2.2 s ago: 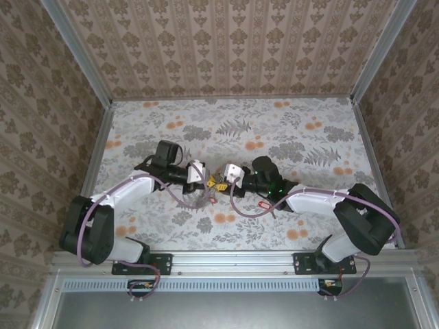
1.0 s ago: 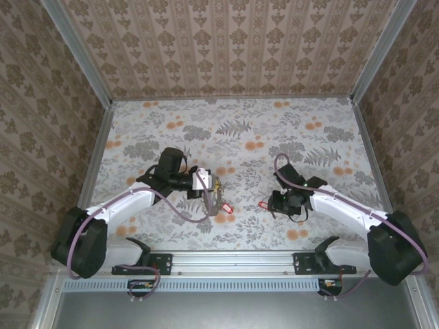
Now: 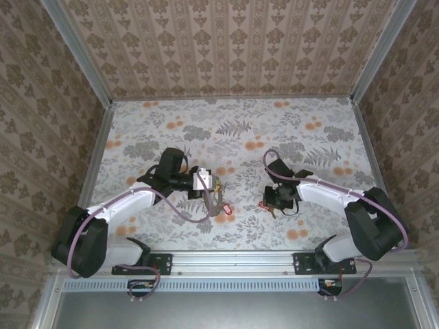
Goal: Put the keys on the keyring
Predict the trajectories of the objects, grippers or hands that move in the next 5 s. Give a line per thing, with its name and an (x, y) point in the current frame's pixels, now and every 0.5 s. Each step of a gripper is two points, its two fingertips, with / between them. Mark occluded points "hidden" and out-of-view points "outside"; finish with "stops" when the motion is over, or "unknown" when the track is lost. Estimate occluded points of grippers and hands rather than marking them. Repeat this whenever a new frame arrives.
large metal keyring holder with small rings: (215, 198) (216, 197) (217, 196) (223, 194) (222, 200) (221, 200) (221, 197) stops
second key with red tag: (268, 208) (268, 205) (269, 202) hidden (233, 193) (236, 192) (239, 191) (238, 192) (235, 194) (232, 196) (228, 192)
robot's right gripper: (267, 204)/(271, 205) (272, 207)/(275, 208) (271, 200)/(271, 200) (251, 193)/(251, 192) (241, 187)/(241, 187) (227, 197)/(227, 197) (234, 197)/(234, 197) (232, 186)/(233, 185) (224, 200)/(224, 199) (232, 195)/(232, 195) (228, 190)/(228, 190)

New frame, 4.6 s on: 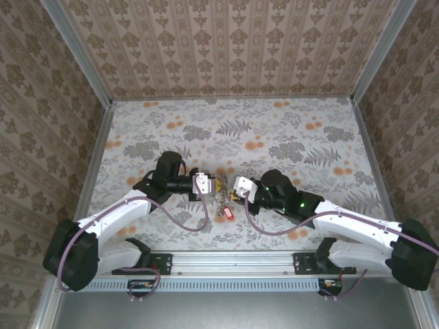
large metal keyring holder with small rings: (222, 196) (222, 196) (222, 196) (223, 196) (223, 196) (224, 195) (223, 194) (225, 195) (231, 198) stops
key with red tag: (228, 212) (228, 213) (228, 213) (229, 212) (230, 211) (233, 209) (233, 208) (232, 211) (236, 214) stops
second key with red tag: (231, 197) (228, 192) (227, 190) (228, 189) (228, 188) (231, 186) (232, 185) (231, 185) hidden (237, 193) hidden
robot's left gripper: (220, 186)/(220, 186) (221, 186)/(221, 187) (221, 186)/(221, 186) (221, 186)/(221, 186) (221, 185)/(221, 185) (222, 183)/(222, 184) (224, 181)/(224, 181) (227, 183)/(227, 183) (229, 188)/(229, 188) (232, 187)/(232, 187) (233, 186)/(233, 188)
robot's right gripper: (232, 195)/(232, 194) (227, 188)/(227, 188) (226, 188)/(226, 188) (228, 185)/(228, 185) (228, 185)/(228, 185) (230, 185)/(230, 185) (231, 186)/(231, 186) (233, 189)/(236, 183) (238, 187)/(240, 178) (234, 191)/(235, 185) (236, 189)/(236, 188)

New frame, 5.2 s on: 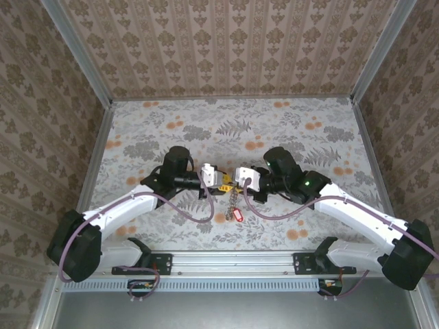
large metal keyring holder with small rings: (233, 199) (231, 199) (236, 201) (237, 201) (235, 200) (235, 200) (240, 199) stops
key with red tag: (237, 215) (234, 216) (243, 216) (245, 214) (244, 211) (239, 214) (244, 213) stops
robot's left gripper: (232, 183)/(232, 188) (232, 187)/(232, 189) (234, 188)/(234, 188) (235, 189)/(235, 189) (236, 188)/(236, 188) (237, 185)/(237, 188) stops
robot's right gripper: (236, 188)/(236, 188) (236, 189)/(236, 189) (238, 195)/(238, 188) (242, 193)/(242, 190) (237, 191)/(238, 186) (240, 189)/(240, 189) (240, 189)/(240, 188) (244, 193)/(245, 188) (245, 193)/(246, 188) (243, 190)/(244, 184) (242, 189)/(242, 188)

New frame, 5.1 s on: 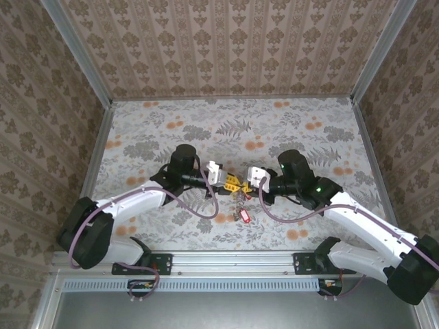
key with red tag: (244, 215) (243, 215) (243, 215) (247, 215) (244, 214) (243, 212) (246, 210) (248, 209) (251, 208) (246, 210) (244, 208)
robot's left gripper: (240, 186)/(239, 188) (242, 182)/(242, 189) (243, 187)/(243, 187) (242, 187)/(242, 188) (243, 186)/(243, 187) (244, 183)/(243, 184) (244, 180)/(244, 181) (239, 181)/(239, 184) (240, 178)/(240, 184) (241, 180)/(240, 185) (240, 181)/(240, 182)
robot's right gripper: (242, 188)/(242, 188) (246, 188)/(246, 187) (246, 189)/(246, 187) (253, 190)/(255, 184) (247, 188)/(247, 188) (243, 187)/(243, 184) (245, 184)/(245, 183) (248, 184)/(248, 184) (246, 185)/(246, 184) (246, 186)/(246, 185) (242, 183)/(242, 183)

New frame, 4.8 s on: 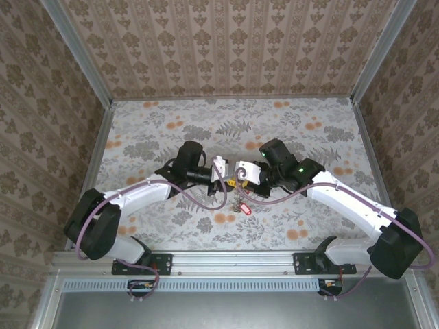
large metal keyring holder with small rings: (239, 193) (239, 191) (239, 192) (240, 193) (240, 194) (240, 194) (239, 195) (239, 193) (241, 191) (244, 189) (247, 187)
key with red tag: (245, 208) (241, 207) (242, 207) (245, 207) (245, 208) (243, 210) (241, 211) (240, 209) (245, 206) (254, 200) (262, 195)
second key with red tag: (246, 190) (244, 186) (244, 187) (247, 187) (248, 188) (248, 189) (248, 190) (246, 187) (246, 182) (248, 180) (249, 178)
robot's left gripper: (240, 182)/(240, 185) (238, 180)/(238, 181) (239, 179)/(239, 180) (240, 179)/(240, 179) (241, 176)/(240, 181) (242, 176)/(242, 181) (241, 182)/(241, 185) (242, 181)/(242, 181) (242, 177)/(242, 177) (242, 173)/(242, 173) (243, 173)/(243, 174)
robot's right gripper: (243, 184)/(243, 184) (244, 185)/(245, 179) (244, 181)/(245, 177) (242, 182)/(243, 178) (245, 181)/(245, 181) (245, 185)/(245, 185) (244, 185)/(245, 184) (246, 185)/(247, 178) (246, 181)/(247, 179) (241, 181)/(242, 176) (252, 174)/(255, 168)

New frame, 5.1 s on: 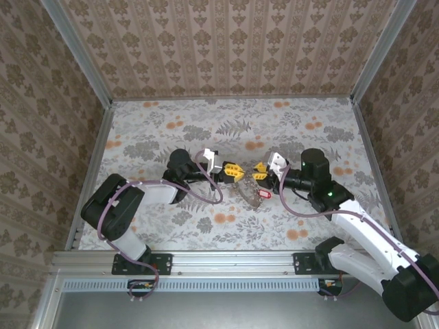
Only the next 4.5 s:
key with red tag: (263, 194) (259, 200) (254, 206) (244, 206) (258, 205) (257, 206) (254, 207) (251, 208) (252, 207) (259, 205)
robot's right gripper: (252, 174)/(254, 169) (247, 173)/(248, 169) (250, 181)/(251, 175) (247, 187)/(248, 181) (254, 184)/(255, 179) (250, 181)/(251, 176) (249, 182)/(251, 175) (251, 190)/(253, 179) (248, 187)/(250, 179) (253, 181)/(254, 180)

